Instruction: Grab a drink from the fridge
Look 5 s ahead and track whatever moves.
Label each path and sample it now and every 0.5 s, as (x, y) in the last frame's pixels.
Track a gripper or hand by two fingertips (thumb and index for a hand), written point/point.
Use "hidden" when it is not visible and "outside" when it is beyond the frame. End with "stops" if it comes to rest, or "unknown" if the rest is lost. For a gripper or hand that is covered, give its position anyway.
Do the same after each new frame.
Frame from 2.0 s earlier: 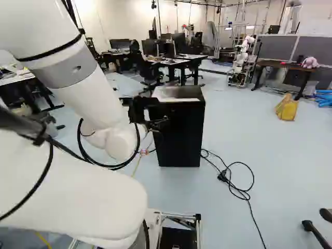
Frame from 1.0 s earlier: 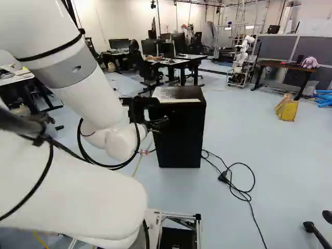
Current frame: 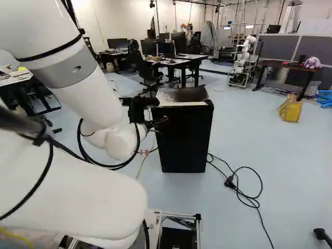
white game controller: hidden hidden hidden hidden (32, 181) (35, 181) (39, 180) (42, 179) stops
hand on the left: outside outside outside (10, 186)/(17, 195) (22, 183)/(30, 190) (32, 181)/(41, 188) (35, 182)/(45, 187) (37, 182)/(47, 187) stops
robot's right gripper: (143, 117)/(166, 118) (143, 117)/(166, 118) (141, 116)/(164, 117) (140, 116)/(162, 118) (139, 119)/(160, 121) (139, 120)/(159, 123) (140, 119)/(158, 123) (141, 118)/(158, 123) (142, 118)/(158, 123) (144, 115)/(158, 122) (148, 114)/(160, 122)

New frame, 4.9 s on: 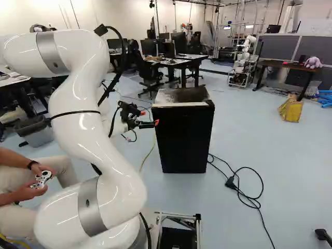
robot's right gripper: (147, 114)/(160, 122) (150, 113)/(162, 122) (152, 112)/(164, 121) (152, 112)/(163, 121) (152, 111)/(163, 121) (152, 111)/(163, 120) (153, 111)/(164, 120) (154, 111)/(164, 121) (155, 111)/(165, 121) (155, 113)/(165, 123) (155, 116)/(165, 126)

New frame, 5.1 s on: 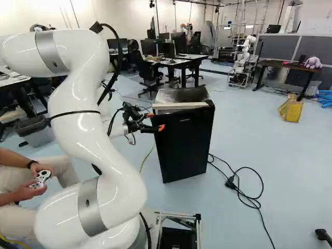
black mini fridge door: (183, 144) (184, 145) (184, 147) (185, 147) (186, 149) (187, 151) (191, 154) (196, 156) (202, 158) (209, 159) (216, 160)
robot's right gripper: (155, 116)/(166, 127) (155, 119)/(166, 130) (155, 123)/(166, 133) (157, 125)/(168, 135) (160, 127)/(171, 138) (165, 131)/(176, 143) (173, 136)/(183, 151) (183, 143)/(191, 161) (196, 147)/(199, 169) (209, 148)/(208, 173) (222, 148)/(217, 173)

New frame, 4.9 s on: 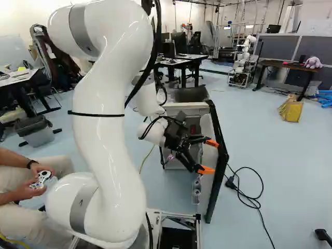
black mini fridge door: (214, 160) (221, 160) (226, 159) stops
robot's right gripper: (219, 148)/(215, 173) (233, 148)/(225, 173) (240, 148)/(231, 173) (230, 142)/(230, 167) (214, 138)/(223, 158) (198, 133)/(213, 148) (188, 130)/(204, 141) (178, 133)/(195, 140) (173, 135)/(191, 140) (169, 137)/(187, 140) (170, 139)/(187, 142)

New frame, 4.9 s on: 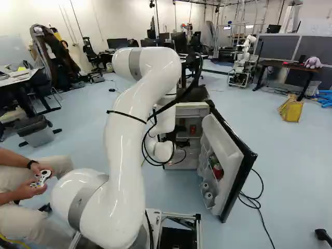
white game controller: (41, 179) (43, 179) (44, 178) (48, 182) (54, 186) hidden hidden hidden hidden hidden hidden
hand on the left: (38, 179)/(47, 186) (39, 180)/(48, 186) (40, 179)/(50, 185) (43, 184)/(51, 192) (51, 186)/(57, 196) (55, 191)/(62, 201) (59, 196)/(66, 204) (61, 199)/(69, 207) stops
hand on the right: (40, 175)/(53, 173) (42, 175)/(54, 173) (43, 173)/(55, 172) (48, 177)/(59, 176) (54, 179)/(66, 175) (59, 181)/(70, 178) (64, 181)/(75, 179) stops
robot's right gripper: (170, 139)/(187, 142) (173, 138)/(189, 141) (175, 135)/(191, 138) (176, 132)/(191, 134) (176, 130)/(191, 132) (177, 129)/(191, 131) stops

